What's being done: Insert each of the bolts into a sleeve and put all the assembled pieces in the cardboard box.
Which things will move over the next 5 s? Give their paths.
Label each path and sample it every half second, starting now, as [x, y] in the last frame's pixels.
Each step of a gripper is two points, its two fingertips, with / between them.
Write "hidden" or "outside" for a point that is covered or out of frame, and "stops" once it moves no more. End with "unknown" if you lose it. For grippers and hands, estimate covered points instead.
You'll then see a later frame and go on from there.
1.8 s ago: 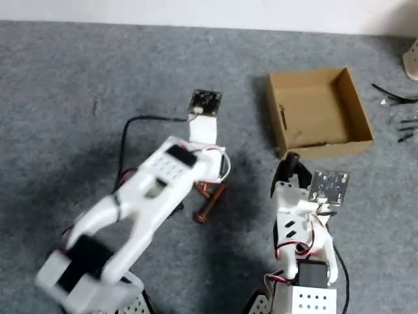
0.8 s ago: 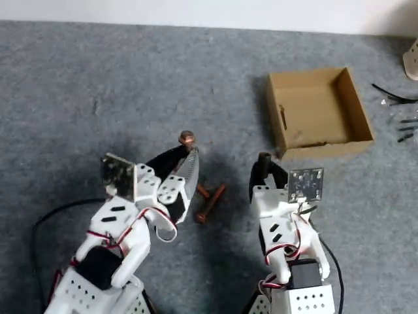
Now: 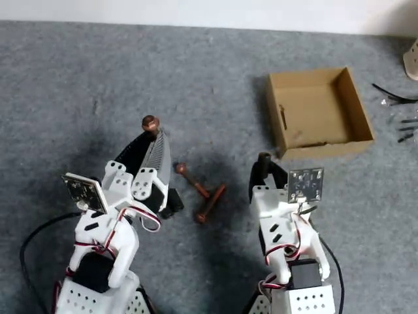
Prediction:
copper bolt: [157, 137] [164, 132] [185, 139] [191, 143] [192, 144] [193, 144] [185, 142] [178, 139] [180, 140] [186, 145] [189, 148]
black sleeve: [264, 166] [242, 158] [222, 158] [217, 160] [212, 163] [207, 167] [204, 167] [202, 166] [202, 167] [202, 173] [204, 173]
left gripper: [150, 132]/[161, 129] [153, 129]/[167, 128] [172, 135]/[187, 135] [179, 137]/[194, 138] [180, 137]/[195, 138] [181, 138]/[195, 139] [174, 136]/[188, 134] [167, 133]/[180, 130] [168, 134]/[182, 131] [175, 138]/[188, 137] [177, 141]/[192, 139]
right gripper: [256, 164]/[271, 163] [234, 158]/[249, 154] [215, 159]/[229, 152] [210, 163]/[224, 154] [204, 166]/[218, 156] [199, 169]/[213, 160] [197, 169]/[211, 159] [195, 168]/[210, 158] [195, 170]/[209, 160] [195, 175]/[208, 166] [196, 175]/[210, 165]

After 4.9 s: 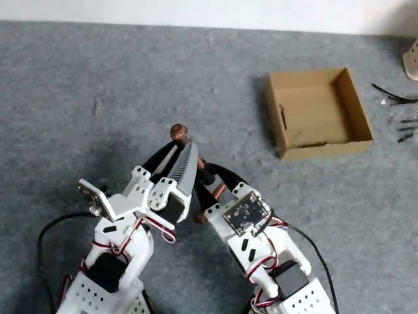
copper bolt: [189, 148] [187, 147] [195, 153] [197, 155] [200, 161] [209, 169] [215, 170] [225, 161] [242, 146] [269, 130] [299, 124]
black sleeve: [204, 173] [204, 173] [204, 173] [204, 172] [203, 168] [208, 166] [214, 167] [224, 159] [241, 146] [269, 130] [302, 120]
left gripper: [178, 141]/[192, 139] [176, 140]/[190, 138] [184, 145]/[197, 144] [186, 147]/[199, 146] [188, 151]/[209, 152] [190, 150]/[221, 156] [175, 141]/[207, 147] [160, 135]/[191, 137] [155, 133]/[185, 131] [153, 137]/[183, 131] [153, 139]/[183, 134]
right gripper: [197, 175]/[210, 165] [196, 175]/[210, 165] [196, 175]/[210, 166] [196, 174]/[210, 164] [197, 171]/[210, 161] [201, 169]/[215, 160] [206, 168]/[221, 158] [216, 159]/[232, 151] [233, 144]/[250, 139] [261, 127]/[277, 125] [294, 118]/[309, 120]

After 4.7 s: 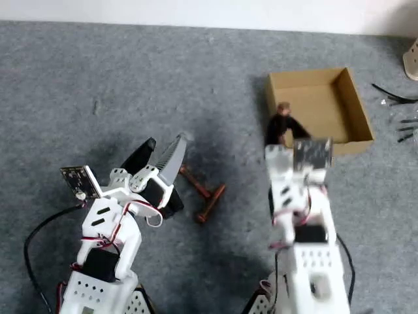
copper bolt: [282, 124] [310, 124] hidden hidden [306, 130] stops
black sleeve: [282, 122] [315, 118] hidden hidden [309, 124] stops
black sleeve: [163, 207] [163, 207] [163, 207] [163, 207] [163, 207] [163, 207] [163, 207] [158, 209] [153, 211] hidden [151, 212]
left gripper: [153, 139]/[184, 133] [153, 139]/[183, 135] [148, 138]/[178, 133] [143, 138]/[174, 131] [123, 132]/[152, 123] [123, 131]/[153, 124] [123, 131]/[153, 124] [107, 131]/[137, 121] [91, 132]/[121, 119] stops
right gripper: [274, 119]/[289, 118] [308, 117]/[321, 121] [284, 123]/[303, 125] [261, 129]/[285, 129] [202, 174]/[223, 162] [188, 185]/[206, 171] [176, 192]/[195, 177] [169, 196]/[188, 182] [161, 200]/[181, 186] [159, 205]/[179, 192] [162, 207]/[180, 195]

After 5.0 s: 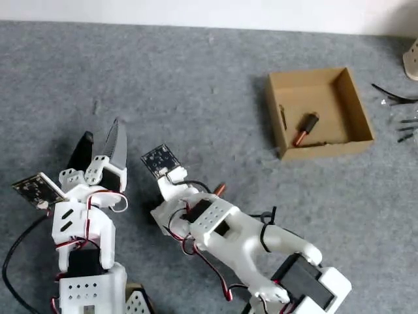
black sleeve: hidden hidden hidden hidden [229, 151] [244, 167] [256, 167] [261, 165] stops
left gripper: [89, 132]/[118, 118] [89, 132]/[118, 118] [89, 132]/[118, 118] [100, 133]/[125, 120] [117, 133]/[137, 125] [138, 140]/[163, 132] [165, 156]/[192, 151] [171, 168]/[198, 165] [170, 177]/[196, 172] [174, 179]/[191, 171] [182, 175]/[191, 170]
right gripper: [162, 207]/[180, 195] [163, 205]/[177, 198] [161, 200]/[175, 193] [181, 184]/[195, 178] [215, 160]/[230, 156] [237, 171]/[252, 168] [249, 171]/[264, 168] [253, 169]/[268, 167] stops

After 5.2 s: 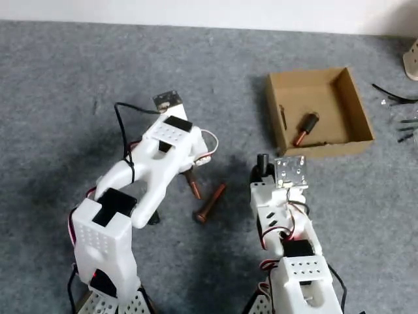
copper bolt: [191, 179] [184, 175] [177, 156] [182, 150] [189, 147] [188, 143] [186, 144] [187, 148] [194, 157] [201, 166] [209, 172]
black sleeve: [263, 165] [263, 165] [252, 147] [238, 150] [222, 158] [212, 163] [210, 164] [209, 169] [209, 171] stops
left gripper: [184, 174]/[193, 170] [177, 165]/[186, 163] [172, 145]/[182, 142] [173, 139]/[183, 135] [175, 136]/[186, 132] [172, 133]/[184, 128] [171, 132]/[182, 127] [171, 134]/[183, 131] [180, 143]/[191, 140] [188, 152]/[200, 149] [189, 155]/[205, 152]
right gripper: [255, 169]/[270, 167] [255, 169]/[270, 167] [245, 150]/[260, 147] [231, 154]/[245, 148] [216, 163]/[229, 155] [206, 168]/[219, 159] [204, 169]/[217, 160] [203, 173]/[216, 164] [203, 175]/[215, 165] stops

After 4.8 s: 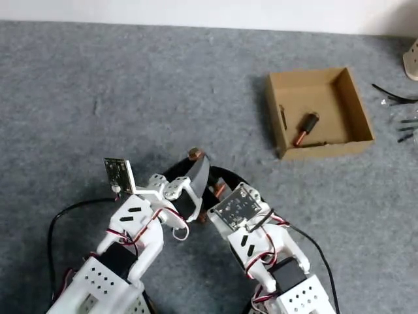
copper bolt: [206, 172] [214, 173] [223, 173] [237, 166] [248, 159] [266, 139] [296, 131] hidden hidden hidden [309, 140]
black sleeve: [208, 175] [213, 172] [220, 169] [235, 162] [246, 156] [265, 137] hidden hidden hidden hidden [315, 139]
left gripper: [193, 158]/[205, 154] [181, 152]/[205, 149] [169, 147]/[201, 144] [154, 145]/[185, 144] [153, 144]/[164, 143] [153, 143]/[156, 143] [150, 142]/[154, 142] [149, 142]/[152, 142] [149, 142]/[152, 142] [131, 139]/[134, 139] [101, 134]/[104, 134]
right gripper: [201, 179]/[214, 168] [207, 176]/[220, 166] [214, 172]/[227, 163] [228, 165]/[242, 157] [239, 158]/[253, 151] [257, 139]/[272, 134] [290, 126]/[304, 127] [304, 124]/[321, 130] [301, 123]/[324, 130] [251, 140]/[274, 138] [190, 178]/[211, 165]

